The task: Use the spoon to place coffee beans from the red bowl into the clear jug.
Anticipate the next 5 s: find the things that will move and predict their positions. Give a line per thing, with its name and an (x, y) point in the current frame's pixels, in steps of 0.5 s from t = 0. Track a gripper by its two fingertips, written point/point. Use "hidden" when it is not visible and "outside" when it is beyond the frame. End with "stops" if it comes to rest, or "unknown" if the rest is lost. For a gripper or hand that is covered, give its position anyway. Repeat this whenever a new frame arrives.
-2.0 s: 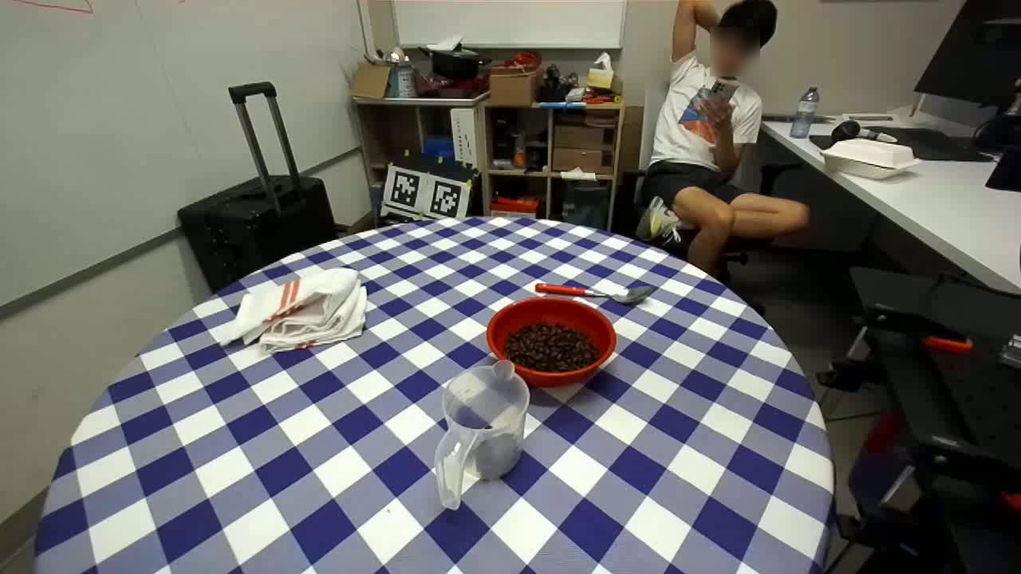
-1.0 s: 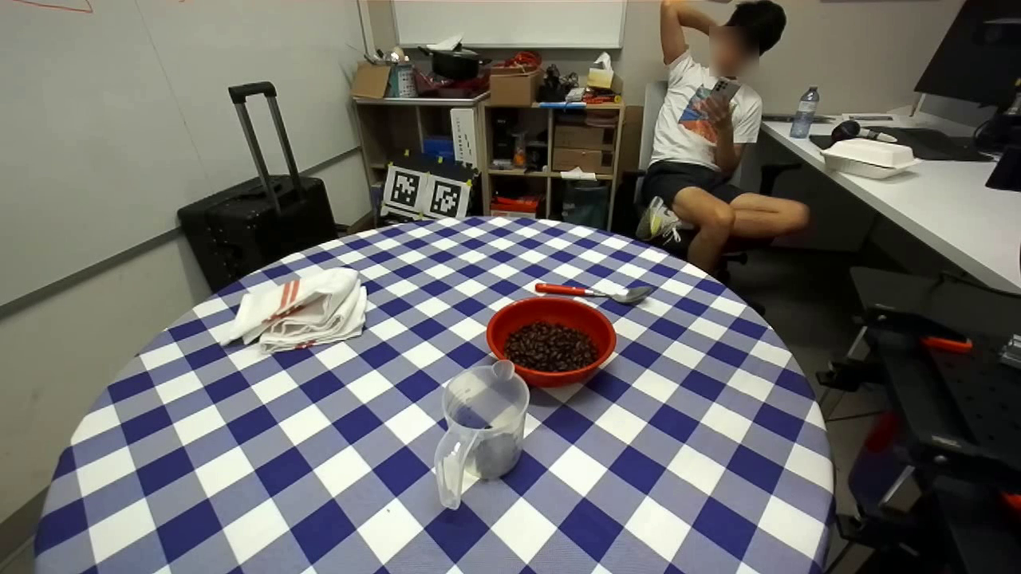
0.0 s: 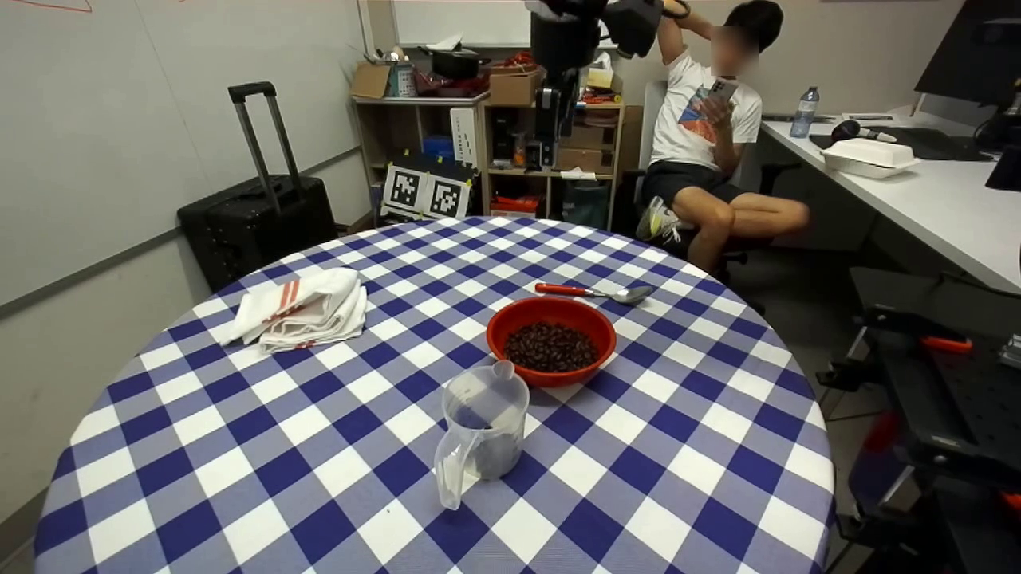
red-handled metal spoon: (595, 293) (595, 293) (595, 293) (595, 293) (595, 293) (595, 291) (595, 290) (589, 285) (565, 241) (507, 200) (462, 189)
gripper: (562, 136)/(548, 166) (544, 191)/(534, 220) (549, 226)/(543, 254) (553, 254)/(550, 283) (557, 271)/(554, 300) (552, 273)/(550, 290) (550, 282)/(549, 288) (546, 280)/(544, 285) (519, 224)/(516, 228) (473, 175)/(466, 177) (420, 157)/(414, 158)

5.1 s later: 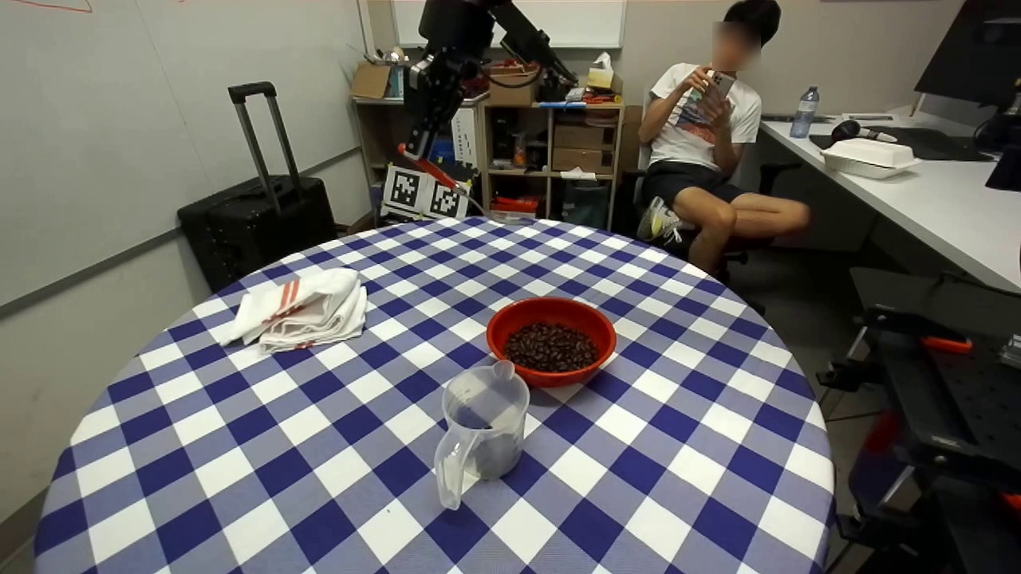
red-handled metal spoon: (456, 188) (480, 227) (505, 261) (534, 269) (554, 276) (550, 282) (547, 288) (543, 290) (538, 290) (532, 289) (525, 300)
gripper: (420, 159)/(413, 160) (438, 185)/(431, 187) (467, 216)/(459, 217) (508, 225)/(499, 227) (528, 224)/(518, 227) (524, 227)/(514, 230) (520, 232)/(509, 236) (519, 230)/(508, 235) (512, 228)/(501, 233) (504, 230)/(493, 236) (494, 240)/(483, 246)

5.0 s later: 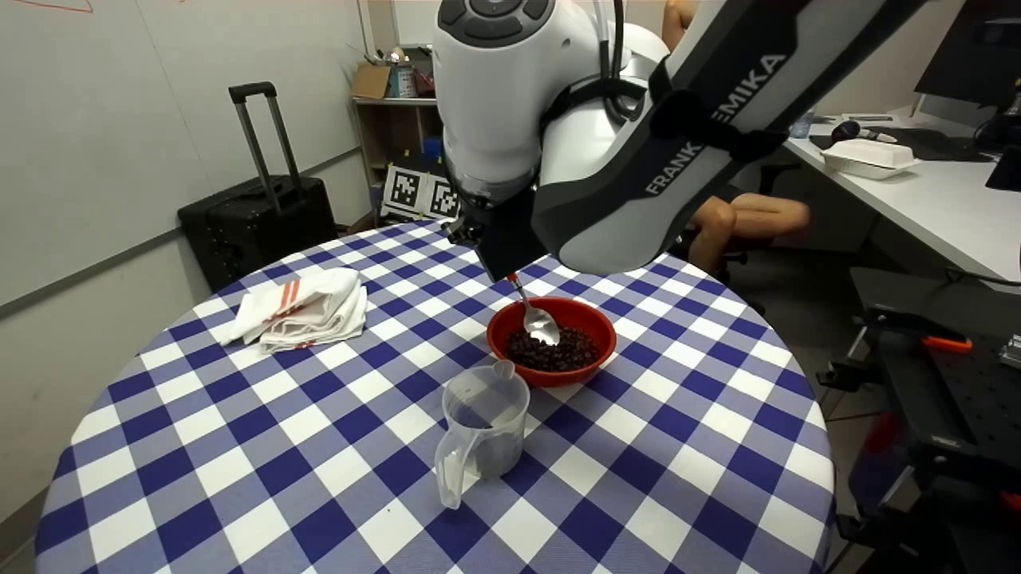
red-handled metal spoon: (525, 300) (519, 316) (513, 319) (506, 320) (510, 316) (513, 311) (510, 293) (506, 275) (492, 264) (479, 276) (471, 291)
gripper: (494, 240)/(483, 246) (489, 266)/(478, 272) (485, 270)/(474, 276) (477, 275)/(467, 281) (479, 267)/(469, 272) (481, 266)/(471, 271) (480, 246)/(470, 251) (470, 231)/(459, 236) (445, 211)/(433, 217) (421, 223)/(409, 230) (412, 242)/(400, 250)

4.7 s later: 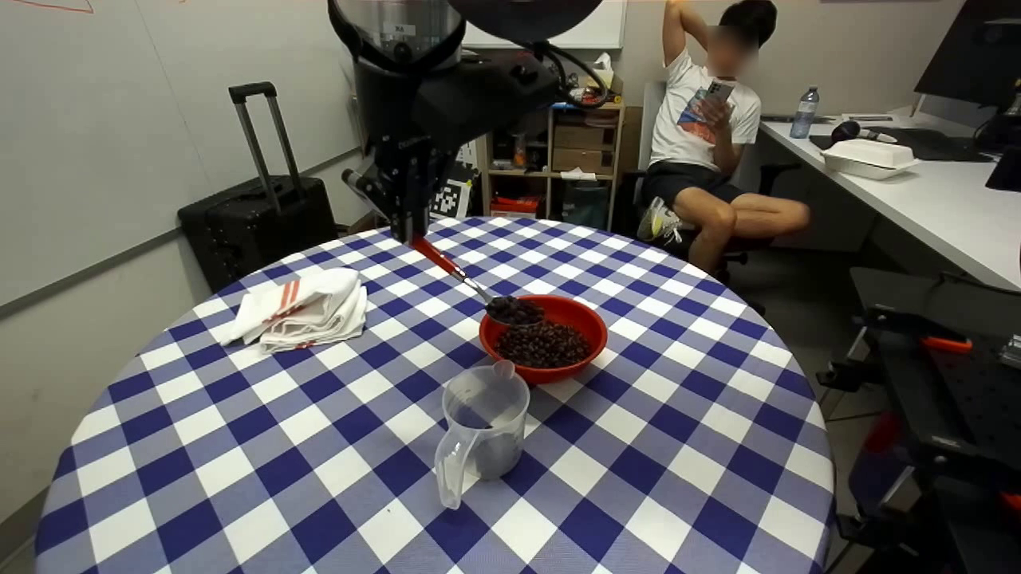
red-handled metal spoon: (474, 287) (469, 294) (461, 300) (441, 303) (431, 326) (429, 339) (430, 337) (431, 334) (434, 332) (438, 333) (443, 334)
gripper: (415, 234)/(403, 241) (410, 248)/(399, 257) (396, 249)/(384, 259) (372, 252)/(360, 263) (358, 275)/(345, 285) (359, 285)/(346, 296) (359, 279)/(345, 288) (363, 275)/(350, 283) (382, 277)/(369, 285) (388, 278)/(375, 286) (396, 273)/(382, 280)

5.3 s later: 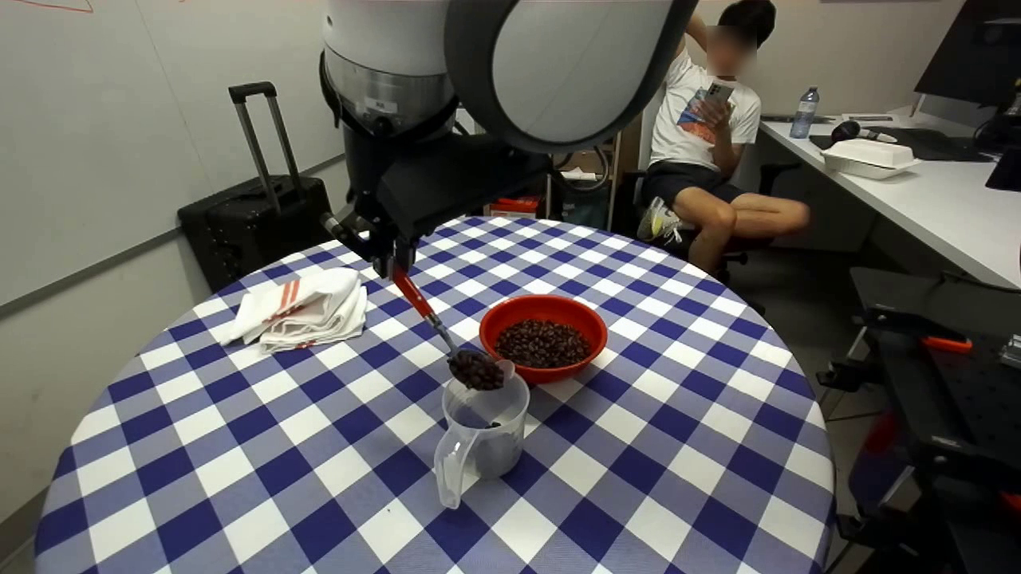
red-handled metal spoon: (445, 335) (446, 327) (447, 319) (448, 312) (445, 307) (442, 298) (444, 292) (444, 288) (441, 283) stops
gripper: (399, 269)/(384, 276) (400, 257)/(386, 263) (407, 249)/(393, 255) (405, 241)/(390, 247) (403, 229)/(387, 236) (403, 216)/(387, 222) (405, 209)/(389, 215) (404, 201)/(388, 207) (399, 192)/(382, 198) stops

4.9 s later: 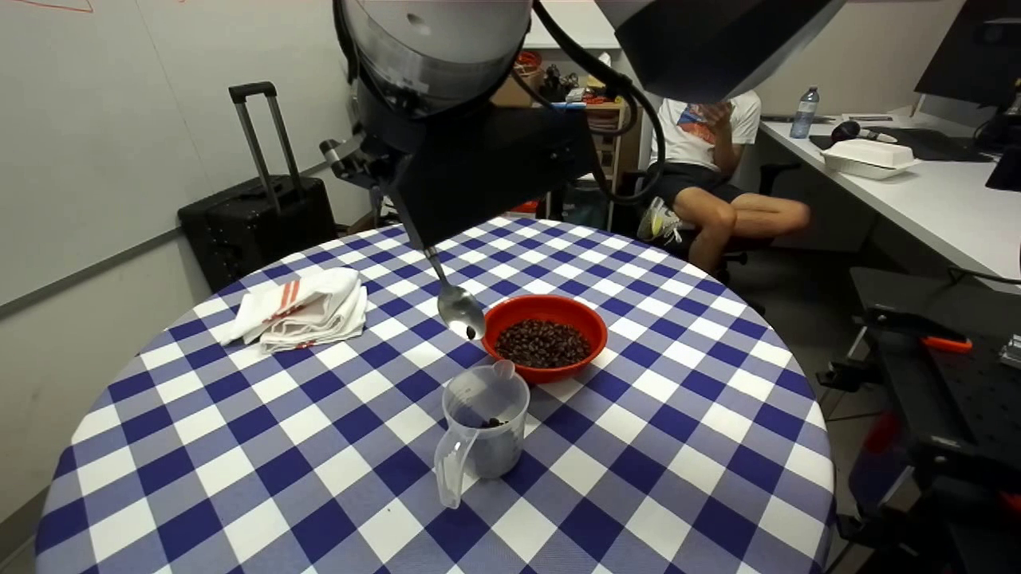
red-handled metal spoon: (442, 277) (452, 281) (472, 274) (511, 251) (557, 255) (603, 258) (602, 281) (598, 303) stops
gripper: (400, 184)/(383, 191) (407, 194)/(390, 202) (424, 193)/(408, 200) (476, 179)/(465, 187) (527, 194)/(520, 202) (554, 225)/(549, 233) (548, 261)/(544, 269) (550, 282)/(546, 290) (548, 287)/(542, 297) (547, 270)/(526, 300) (529, 214)/(492, 239)

